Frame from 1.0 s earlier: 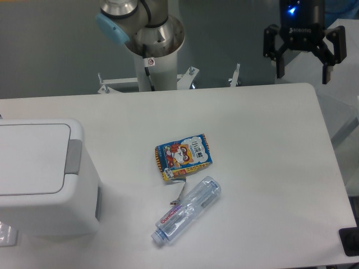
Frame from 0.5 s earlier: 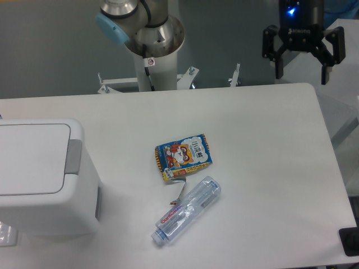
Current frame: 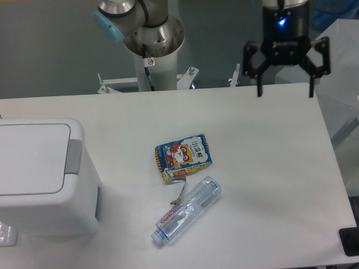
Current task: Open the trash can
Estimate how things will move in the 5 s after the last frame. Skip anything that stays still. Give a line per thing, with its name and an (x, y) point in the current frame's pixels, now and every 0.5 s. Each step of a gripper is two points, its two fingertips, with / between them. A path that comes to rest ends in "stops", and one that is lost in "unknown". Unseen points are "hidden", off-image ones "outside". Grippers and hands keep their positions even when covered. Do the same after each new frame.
gripper: (311, 95)/(262, 95) (272, 115)/(224, 115) (214, 145)/(166, 145) (162, 163)/(115, 160) (134, 166)/(88, 162) (125, 166)/(80, 162) (122, 166)/(77, 162) stops

